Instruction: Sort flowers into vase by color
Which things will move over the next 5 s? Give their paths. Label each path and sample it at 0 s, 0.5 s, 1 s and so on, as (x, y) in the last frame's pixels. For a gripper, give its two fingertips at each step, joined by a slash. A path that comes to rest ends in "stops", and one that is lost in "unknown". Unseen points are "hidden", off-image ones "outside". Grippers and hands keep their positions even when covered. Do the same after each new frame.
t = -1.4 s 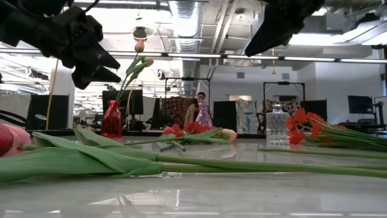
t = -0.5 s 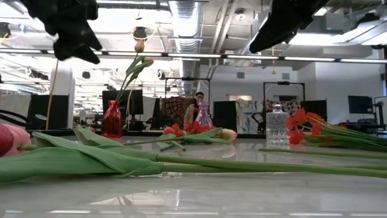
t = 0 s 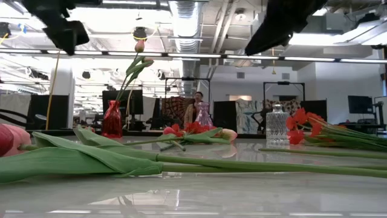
pink tulip: hidden hidden hidden hidden hidden hidden hidden hidden (38, 45) (68, 43) (101, 43)
robot's left gripper: (70, 54)/(56, 35) outside outside outside outside outside outside outside outside (87, 44)/(87, 44) (98, 50)/(98, 50)

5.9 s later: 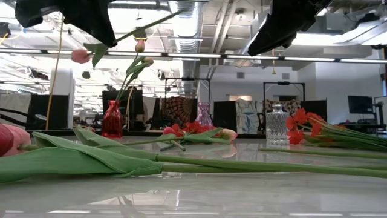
pink tulip: (118, 40) (92, 75) (67, 110) (64, 127) (64, 137) stops
robot's left gripper: (114, 47)/(114, 47) (84, 82)/(84, 82) (64, 111)/(64, 111) (78, 102)/(65, 107) (84, 74)/(103, 64) (60, 109)/(83, 105) (81, 59)/(87, 55) (79, 81)/(88, 79) (68, 94)/(90, 93) (43, 123)/(69, 124) (57, 130)/(80, 130)
robot's right gripper: (249, 52)/(249, 55) (250, 51)/(249, 55) (251, 51)/(250, 54) (254, 50)/(253, 54) (256, 54)/(254, 56) (270, 69)/(266, 69) (274, 74)/(270, 74) (268, 86)/(265, 85) (264, 91)/(261, 90) (268, 93)/(264, 92) (272, 94)/(268, 93)

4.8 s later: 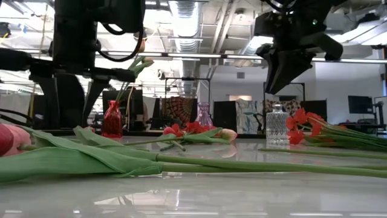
pink tulip: (64, 137) (64, 137) (64, 137) (62, 136) (72, 122) (103, 87) (115, 41) (110, 34) (115, 38) (127, 40) (137, 42)
robot's left gripper: (60, 123)/(83, 123) (54, 131)/(77, 131) (54, 145)/(77, 146) (64, 146)/(78, 146) (74, 142)/(74, 142) (105, 95)/(105, 95) (122, 37)/(122, 37) (113, 21)/(113, 21) (139, 43)/(139, 43) (151, 35)/(151, 35) (137, 46)/(137, 46)
robot's right gripper: (271, 94)/(267, 93) (270, 93)/(265, 92) (269, 93)/(265, 92) (269, 93)/(265, 92) (280, 106)/(275, 104) (276, 105)/(271, 103) (256, 80)/(252, 80) (245, 78)/(245, 79) (244, 82)/(245, 82) (243, 82)/(244, 82) (238, 78)/(238, 79)

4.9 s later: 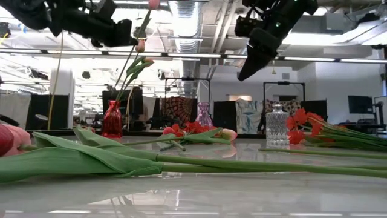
pink tulip: (137, 41) (138, 46) (135, 52) (130, 57) (126, 63) (123, 70) stops
robot's left gripper: (138, 44)/(138, 44) (137, 48)/(137, 48) (140, 53)/(140, 53) (139, 57)/(139, 57) (125, 68)/(125, 68) (121, 76)/(121, 76) (118, 79)/(119, 78) (114, 81)/(121, 80) (121, 78)/(128, 77) (118, 73)/(124, 71) (125, 72)/(129, 68)

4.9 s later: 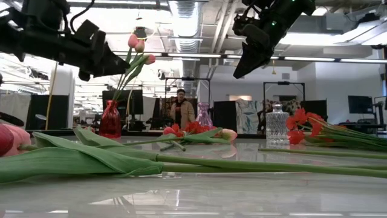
peach tulip: (190, 138) (190, 138) (190, 138) (190, 138) (191, 134) (196, 112) (201, 90) (183, 39) (149, 14) (167, 16) (173, 18)
robot's left gripper: (125, 72)/(130, 68) (123, 70)/(124, 62) (152, 100)/(155, 98) (171, 136)/(176, 136) (163, 140)/(168, 142) (158, 146)/(161, 147) (164, 135)/(164, 135) (165, 46)/(165, 46) outside outside outside
robot's right gripper: (235, 77)/(236, 78) (234, 73)/(235, 75) (254, 71)/(253, 74) (272, 62)/(270, 65) (270, 62)/(268, 64) (262, 65)/(261, 67) (259, 64)/(258, 65) (238, 42)/(237, 46) outside outside outside

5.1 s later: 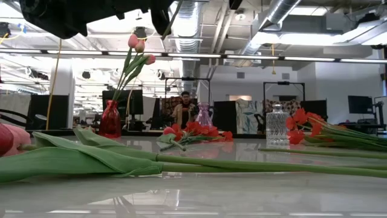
peach tulip: (173, 18) (181, 21) (189, 25) (197, 31) (183, 30) (169, 28) (151, 32) (133, 37) (114, 42) (117, 51) (109, 62)
robot's left gripper: outside outside (205, 6)/outside (206, 20)/(207, 12) (206, 17)/(206, 16) (184, 18)/(184, 18) (137, 29)/(137, 29) (116, 47)/(116, 47) (115, 59)/(115, 59) (117, 64)/(117, 64) (110, 74)/(110, 74)
robot's right gripper: outside outside outside outside outside/(200, 0) outside/(204, 8) (207, 6)/(206, 17) (208, 6)/(207, 17) (208, 6)/(207, 17) (210, 12)/(209, 23) (210, 13)/(210, 23)

